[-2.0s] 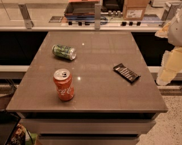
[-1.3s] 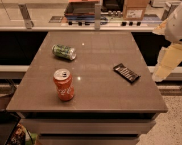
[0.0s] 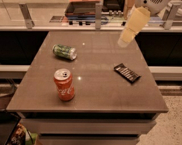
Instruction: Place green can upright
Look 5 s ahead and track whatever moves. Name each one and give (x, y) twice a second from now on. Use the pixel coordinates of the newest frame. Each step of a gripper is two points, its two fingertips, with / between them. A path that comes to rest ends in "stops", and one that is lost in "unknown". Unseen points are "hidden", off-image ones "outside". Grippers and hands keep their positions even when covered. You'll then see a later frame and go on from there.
robot gripper: (121, 46)/(130, 14) (105, 40)/(117, 12) (90, 38)/(104, 13) (84, 38)/(100, 14) (78, 39)/(95, 16) (75, 37)/(94, 15) (69, 40)/(89, 17) (65, 47)/(85, 24) (60, 53)/(80, 31) (55, 56)/(74, 35) (53, 57)/(72, 37)

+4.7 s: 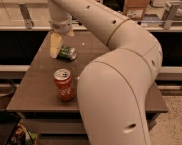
green can: (64, 52) (64, 52) (64, 52) (64, 52) (64, 52) (64, 52) (63, 52) (62, 52) (63, 52) (64, 50) (66, 45)
robot gripper: (53, 57)/(73, 36) (52, 58)/(71, 38) (53, 59)/(72, 40) (53, 60)/(74, 41) (54, 60)/(73, 43) (57, 59)/(69, 46) (59, 58)/(66, 48) (59, 57)/(66, 48) (59, 57)/(66, 47) (60, 55)/(67, 45) (62, 50)/(69, 41)

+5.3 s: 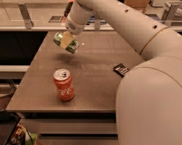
green can: (67, 43) (66, 41) (65, 40) (63, 41) (60, 42) (59, 43) (57, 43) (55, 43) (54, 44) (54, 45) (54, 46)
robot gripper: (63, 48)/(69, 39) (62, 46)/(68, 38) (61, 44)/(66, 37) (58, 46)/(64, 38) (56, 47)/(61, 39) (54, 47)/(58, 39) (52, 47)/(57, 40) (51, 47)/(55, 40) (50, 48)/(54, 40) (49, 49)/(53, 42) (49, 49)/(53, 42)

